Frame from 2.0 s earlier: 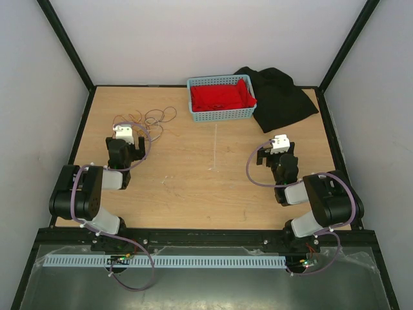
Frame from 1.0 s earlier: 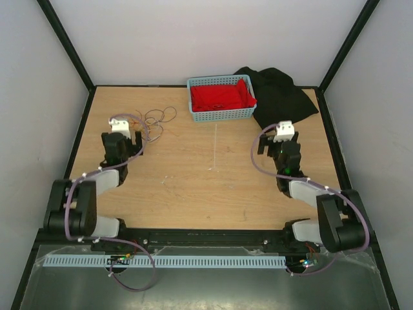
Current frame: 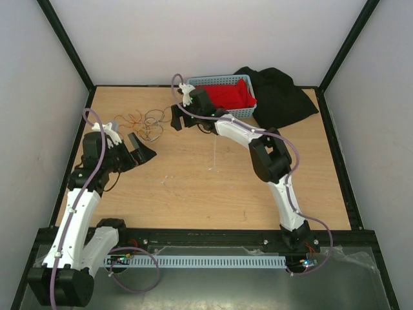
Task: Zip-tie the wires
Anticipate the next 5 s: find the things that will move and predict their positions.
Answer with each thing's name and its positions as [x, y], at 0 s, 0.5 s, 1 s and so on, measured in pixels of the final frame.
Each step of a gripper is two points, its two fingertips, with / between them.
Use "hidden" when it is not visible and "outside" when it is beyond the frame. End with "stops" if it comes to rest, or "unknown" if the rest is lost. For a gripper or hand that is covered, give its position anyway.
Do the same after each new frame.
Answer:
yellow wire: [147, 124] [147, 124] [160, 99] [177, 68] [192, 68] [205, 68] [209, 68] [213, 67] [213, 76] [216, 124] [216, 158]
dark purple wire: [159, 119] [159, 119] [162, 117] [167, 116] stops
white wire: [152, 128] [152, 128] [160, 127] [171, 127] stops
red wire: [130, 127] [130, 127] [140, 132] [152, 139] stops
robot's left gripper: [138, 161]/[155, 153] [137, 163]/[153, 154] [124, 127]/[142, 121] [130, 113]/[145, 109] [160, 125]/[177, 136] [165, 128]/[180, 136] [168, 123]/[179, 127] [171, 119]/[172, 119] [122, 77]/[122, 77] [157, 134]/[158, 134] [157, 165]/[158, 165]
robot's right gripper: [173, 124]/[187, 118] [173, 127]/[173, 127] [168, 66]/[168, 66] [180, 34]/[180, 34] [203, 25]/[203, 25] [217, 28]/[217, 28] [226, 33]/[226, 33] [229, 38]/[229, 38] [275, 54]/[275, 54] [271, 113]/[271, 113] [279, 153]/[279, 153]

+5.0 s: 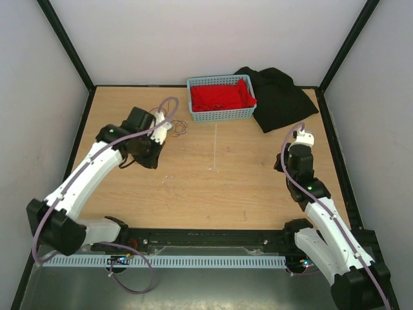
yellow wire: [216, 160] [214, 168] [214, 173] [217, 176] [218, 178] [217, 178] [212, 179] [209, 182] [212, 187] stops
robot's left gripper: [157, 166]/[157, 167] [154, 166]/[154, 167] [155, 175]/[156, 175] [160, 185]/[160, 185] [161, 188]/[162, 188] [161, 185]/[162, 187] [159, 178]/[166, 191] [154, 162]/[167, 175] [137, 131]/[156, 133] [164, 116]/[175, 117] [176, 123]/[182, 124]
robot's right gripper: [279, 155]/[279, 155] [277, 163]/[277, 163] [275, 163]/[275, 163] [281, 166]/[281, 166] [280, 166]/[280, 166] [277, 165]/[284, 168] [269, 158]/[287, 164] [266, 148]/[285, 153] [267, 137]/[286, 141] [262, 141]/[281, 144] [261, 140]/[279, 142]

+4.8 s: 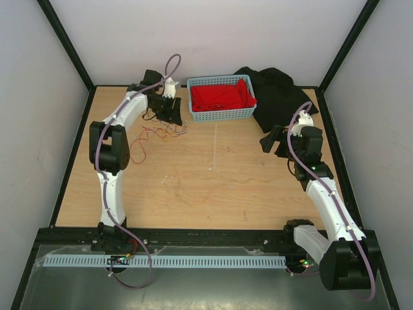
dark purple wire: [167, 116] [167, 116] [164, 110] [145, 80] [126, 51] [118, 45] [110, 40] [110, 39] [111, 38] [118, 46] [130, 60]
white wire: [172, 127] [172, 127] [170, 126] [159, 122] [148, 118] [142, 122] [136, 126] [136, 126] [136, 125] [148, 112] [169, 91]
robot's left gripper: [173, 122]/[181, 124] [179, 121]/[181, 121] [178, 117]/[178, 117] [128, 36]/[128, 36] [104, 3]/[104, 3] outside outside outside outside outside [85, 51]/[85, 50]
robot's right gripper: [261, 140]/[280, 143] [261, 139]/[279, 142] [260, 139]/[278, 142] [252, 133]/[268, 136] [243, 127]/[258, 128] [241, 120]/[255, 120] [208, 105]/[222, 95] [142, 107]/[155, 92] [118, 99]/[130, 86] [126, 75]/[126, 75] [148, 22]/[148, 22]

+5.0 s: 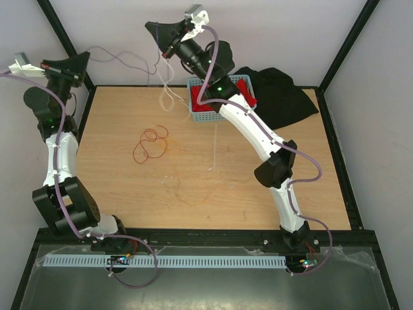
dark purple wire: [130, 61] [139, 79] [147, 96] [192, 114] [225, 134] [259, 148] [276, 141] [269, 129] [265, 124] [259, 123] [263, 126]
white wire: [170, 90] [186, 122] [195, 134] stops
robot's left gripper: [86, 52]/[86, 52] [100, 72]/[100, 72] [98, 82]/[98, 82] [129, 100]/[129, 100] [155, 148]/[155, 147] [160, 158]/[162, 158] [159, 152]/[167, 153] [162, 139]/[170, 135] [181, 154]/[190, 156] [191, 156]/[202, 161] [210, 156]/[221, 169]
robot's right gripper: [148, 23]/[148, 23] [141, 41]/[141, 41] [184, 66]/[184, 66] [274, 96]/[274, 96] [306, 127]/[306, 127] [318, 115]/[318, 115] [302, 98]/[302, 98] [273, 66]/[273, 66] [264, 58]/[264, 58] [266, 53]/[266, 53] [270, 52]/[270, 52]

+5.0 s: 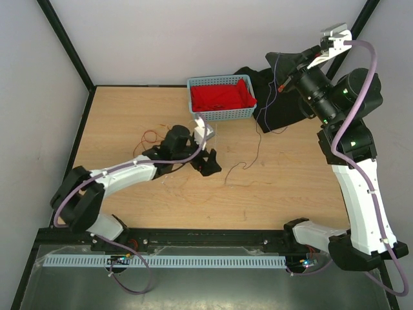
dark purple wire: [263, 126] [266, 126] [267, 127] [271, 129] [264, 138] [246, 157] [241, 169] [243, 175] stops
robot's left gripper: [210, 156]/[221, 169] [227, 160]/[237, 174] [242, 161]/[250, 174] [253, 168]/[253, 169] [230, 145]/[230, 146] [194, 156]/[194, 156] [185, 173]/[185, 173] [183, 181]/[183, 181] [181, 188]/[181, 188] stops
robot's right gripper: [270, 52]/[270, 52] [270, 53]/[270, 53] [275, 53]/[275, 53] [279, 55]/[279, 55] [294, 71]/[294, 71] [281, 123]/[281, 123] [287, 137]/[287, 137] [303, 143]/[303, 143] [301, 150]/[301, 150] [285, 150]/[298, 147] [274, 141]/[294, 137]

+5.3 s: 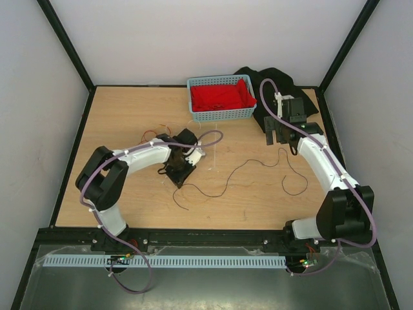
white wire: [196, 134] [196, 134] [196, 134] [196, 134] [190, 127] [186, 102] [196, 108] [200, 115] [203, 118] [205, 123] [207, 128]
robot's left gripper: [177, 184]/[180, 187] [157, 144]/[169, 149] [163, 134]/[172, 135] [168, 133]/[171, 134] [166, 111]/[167, 111] [167, 82]/[167, 82] [182, 90]/[182, 90] [182, 95]/[182, 95] [165, 91]/[165, 91] [141, 90]/[141, 90] [158, 98]/[167, 104]
robot's right gripper: [272, 139]/[294, 136] [267, 133]/[289, 131] [264, 134]/[286, 132] [264, 133]/[285, 131] [258, 129]/[278, 127] [229, 114]/[244, 110] [194, 118]/[205, 109] [198, 112]/[198, 111] [207, 115]/[207, 115] [222, 122]/[222, 122] [218, 127]/[218, 127]

